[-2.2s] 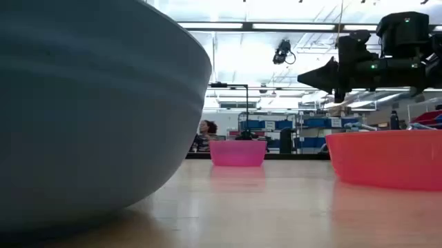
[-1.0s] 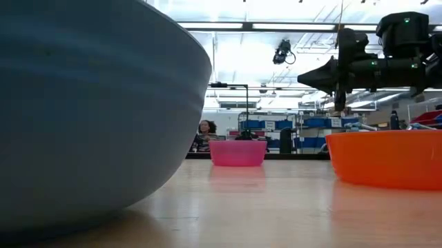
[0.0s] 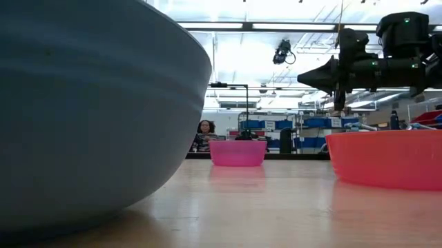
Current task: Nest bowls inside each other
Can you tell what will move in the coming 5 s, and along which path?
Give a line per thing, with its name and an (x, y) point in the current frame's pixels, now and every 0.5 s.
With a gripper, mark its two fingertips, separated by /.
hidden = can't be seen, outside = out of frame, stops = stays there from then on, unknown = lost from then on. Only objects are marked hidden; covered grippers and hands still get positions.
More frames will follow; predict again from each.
light blue bowl: (90, 112) (90, 112) (90, 112) (90, 112) (90, 112) (90, 112) (90, 112) (90, 112) (97, 112) (103, 112) (104, 112)
robot's left gripper: (122, 62)/(122, 61) (111, 59)/(111, 59) (122, 33)/(122, 32) (138, 64)/(138, 63) (53, 50)/(53, 49) outside outside outside outside (107, 152)/(106, 153) (165, 138)/(165, 138)

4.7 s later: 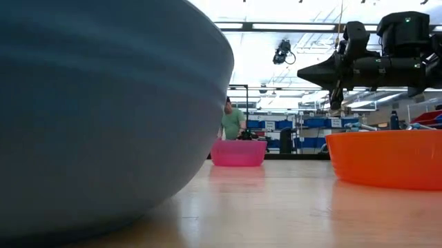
robot's left gripper: (137, 149)/(136, 149) (165, 138)/(164, 139) (161, 140)/(160, 140) (162, 127)/(158, 127) (147, 56)/(149, 50) (107, 65)/(113, 66) (89, 58)/(98, 57) (84, 61)/(93, 60) (64, 95)/(76, 99) (100, 112)/(110, 116) (115, 114)/(120, 119)
robot's right gripper: (297, 72)/(297, 72) (297, 72)/(297, 72) (298, 71)/(298, 71) (299, 80)/(299, 80) (279, 87)/(279, 87) (253, 69)/(253, 69) (192, 84)/(192, 84) (146, 76)/(146, 76) (137, 65)/(137, 65) (147, 38)/(147, 38) (202, 2)/(202, 2)

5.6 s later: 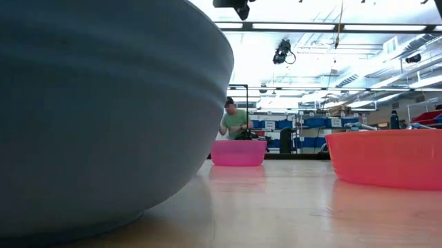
robot's left gripper: (106, 130)/(109, 135) (108, 149)/(110, 153) (129, 136)/(129, 136) (148, 87)/(148, 87) (130, 42)/(130, 42) (135, 77)/(133, 74) (140, 63)/(129, 53) (117, 38)/(113, 33) (96, 22)/(95, 17) (96, 17)/(94, 11) (94, 14)/(91, 7)
robot's right gripper: (214, 3)/(214, 3) (214, 3)/(214, 3) (218, 4)/(218, 4) (236, 3)/(236, 3) (237, 2)/(237, 2) (236, 1)/(236, 1) (237, 2)/(237, 2) (245, 14)/(245, 14) (294, 86)/(294, 86) (327, 112)/(335, 111) (336, 123)/(345, 122)

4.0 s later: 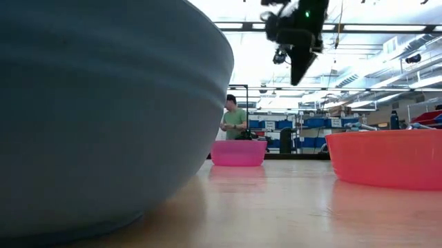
robot's left gripper: (96, 22)/(95, 17) (96, 17)/(94, 11) (94, 14)/(91, 7) (93, 13)/(91, 7) (93, 13)/(91, 6) (93, 13)/(91, 7) (93, 13)/(91, 7) (95, 13)/(93, 7) (99, 11)/(98, 6) stops
robot's right gripper: (294, 86)/(294, 86) (327, 112)/(335, 111) (336, 123)/(345, 122) (341, 141)/(350, 141) (331, 133)/(339, 133) (337, 136)/(346, 136) (349, 152)/(354, 152) (301, 127)/(301, 127) (251, 41)/(251, 41) (192, 36)/(192, 36) (163, 69)/(163, 69)

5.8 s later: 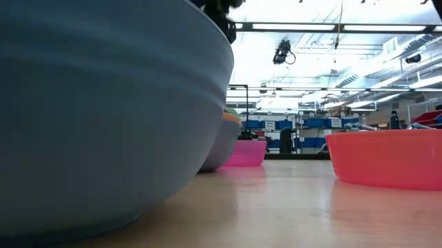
light blue bowl: (104, 112) (104, 112) (96, 105) (81, 70) (131, 61) (177, 87) (185, 103) (187, 116) stops
orange bowl: (181, 135) (181, 135) (181, 135) (181, 135) (183, 137) (188, 140) stops
dark green bowl: (179, 128) (179, 128) (179, 128) (179, 128) (185, 130) (190, 133) stops
robot's left gripper: (102, 14)/(101, 4) (88, 64)/(68, 36) (76, 124)/(58, 104) (72, 118)/(71, 118) (157, 67)/(157, 67) (178, 82)/(178, 82) (185, 90)/(186, 89) (157, 61)/(157, 58) (141, 20)/(140, 9) (132, 8)/outside outside
robot's right gripper: (173, 19)/(182, 44) (225, 12)/(228, 26) outside outside outside (295, 2)/(294, 4) (327, 0)/(324, 6) outside outside outside outside

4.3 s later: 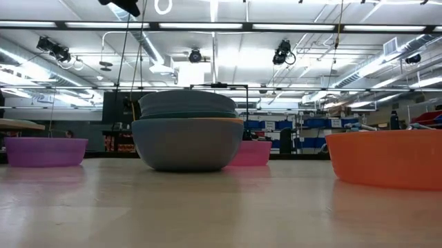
light blue bowl: (187, 116) (187, 116) (187, 116) (187, 116) (187, 116) (187, 116) (187, 116) (203, 118) stops
gray bowl: (187, 143) (187, 143) (187, 143) (187, 143) (187, 143) (187, 143) (187, 143) (203, 143) stops
orange bowl: (189, 140) (189, 140) (189, 140) (189, 140) (189, 140) (189, 140) (189, 140) (204, 140) stops
dark green bowl: (189, 134) (189, 134) (189, 134) (189, 134) (189, 134) (189, 134) (189, 134) (203, 134) stops
dusty pink bowl: hidden hidden hidden hidden hidden (218, 40) (193, 77) (201, 91) (201, 85) stops
robot's left gripper: (138, 15)/(135, 3) outside outside outside (51, 11)/outside outside outside outside (58, 43)/(55, 34) (31, 90)/(27, 85) (24, 119)/(19, 118)
robot's right gripper: outside outside outside (415, 88)/(415, 88) (252, 56)/(252, 56) (197, 16)/(197, 16) (169, 58)/(169, 58) (179, 80)/(179, 81) (165, 30)/(180, 52) outside outside

